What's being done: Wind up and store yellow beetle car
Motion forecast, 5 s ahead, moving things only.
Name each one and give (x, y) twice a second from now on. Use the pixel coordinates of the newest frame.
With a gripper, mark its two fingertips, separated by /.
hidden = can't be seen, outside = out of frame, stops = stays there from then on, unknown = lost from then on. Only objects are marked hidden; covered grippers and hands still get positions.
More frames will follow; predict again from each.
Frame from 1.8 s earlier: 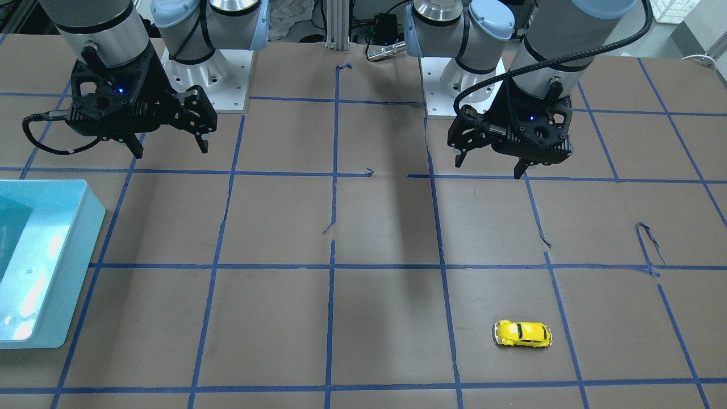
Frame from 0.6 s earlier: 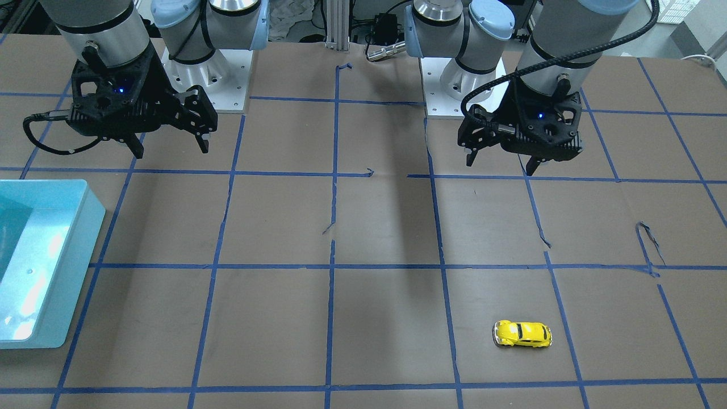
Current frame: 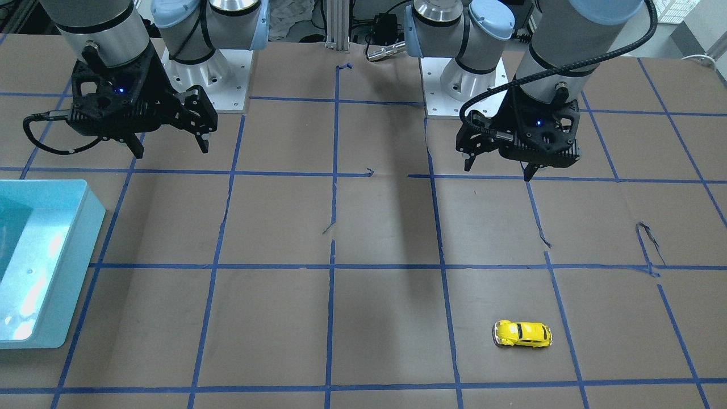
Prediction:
robot's left gripper: (522, 177)/(468, 168) (522, 177)/(469, 168) (522, 177)/(468, 169) (525, 186)/(479, 200) (532, 217)/(512, 252) (518, 256)/(517, 298) (517, 301)/(522, 346) (511, 315)/(517, 360) (507, 309)/(515, 352) stops

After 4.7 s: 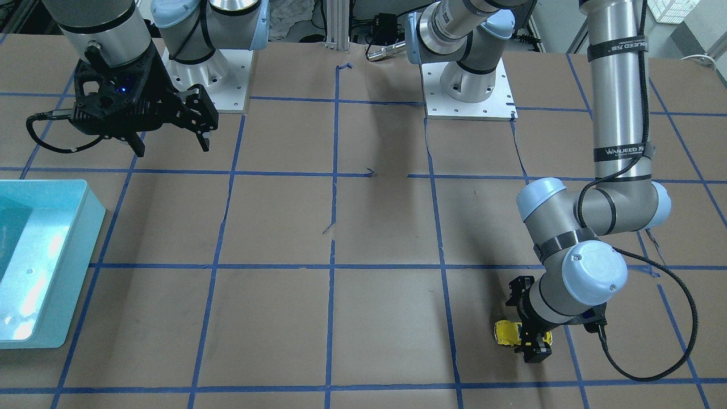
yellow beetle toy car: (523, 334) (521, 337) (520, 339) (518, 342) (508, 342) (498, 342) (498, 342) (507, 341) (518, 339) (528, 335) (520, 333)
robot's left gripper: (510, 307)/(519, 349) (508, 309)/(516, 349) (512, 322)/(518, 345) (504, 332)/(512, 356) (483, 335)/(492, 360) (479, 332)/(486, 357) (479, 331)/(486, 355) (489, 331)/(496, 355) (500, 328)/(508, 352) (512, 325)/(519, 349) (520, 322)/(527, 346)

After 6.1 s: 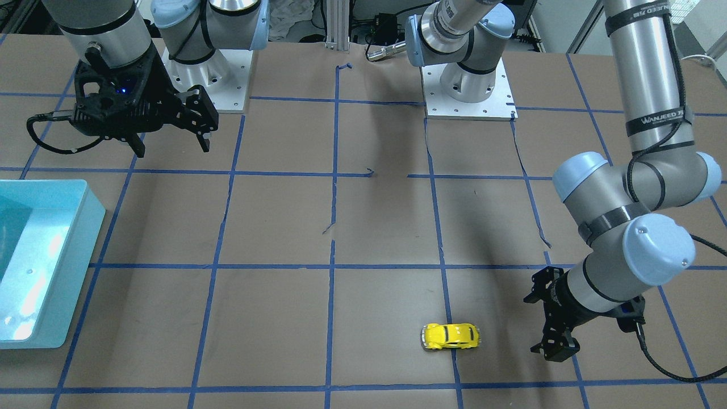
yellow beetle toy car: (451, 336) (394, 337) (336, 338) (293, 339) (293, 339) (293, 339) (293, 339) (293, 339) (293, 339) (273, 337) (247, 335)
robot's left gripper: (527, 303)/(534, 349) (568, 262)/(547, 299) (578, 221)/(533, 243) (542, 207)/(490, 223) (541, 198)/(486, 207) (517, 183)/(465, 186) (512, 170)/(462, 171) (525, 168)/(474, 171) (525, 169)/(474, 172) (517, 168)/(466, 169) (514, 167)/(464, 168)
robot's right gripper: (205, 148)/(145, 153) (205, 148)/(145, 153) (205, 148)/(146, 153) (206, 150)/(146, 155) (216, 171)/(158, 178) (244, 239)/(193, 258) (289, 278)/(257, 316) (296, 308)/(290, 353) (295, 319)/(297, 359) (295, 329)/(296, 350) (264, 328)/(264, 351)

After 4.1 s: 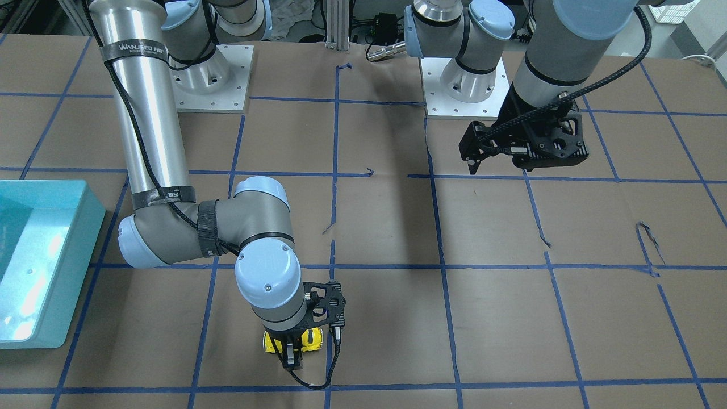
yellow beetle toy car: (293, 339) (266, 337) (240, 335) (174, 316) (71, 283) (9, 262) (24, 267) stops
robot's right gripper: (295, 319)/(297, 358) (294, 329)/(296, 351) (239, 321)/(238, 346) (103, 292)/(95, 319) (4, 255)/outside (5, 251)/outside (21, 259)/(14, 278) (24, 249)/(11, 284) (9, 236)/outside outside (26, 163)/outside

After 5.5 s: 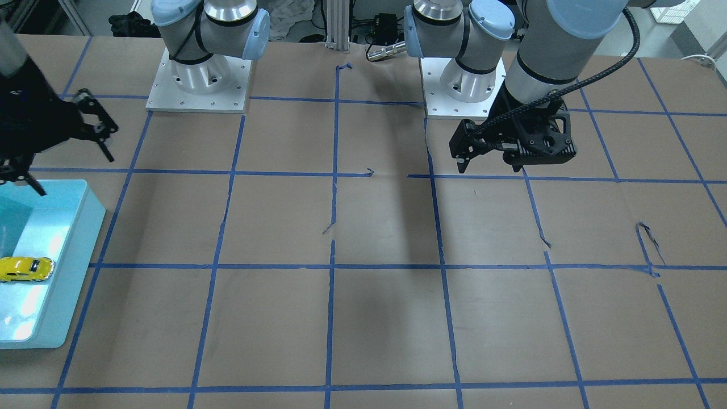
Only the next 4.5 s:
robot's left gripper: (511, 169)/(462, 170) (507, 170)/(458, 171) (504, 172)/(456, 173) (501, 176)/(453, 175) (500, 176)/(452, 176) stops
robot's right gripper: (122, 160)/(58, 189) (198, 158)/(134, 172) (208, 160)/(145, 170) stops

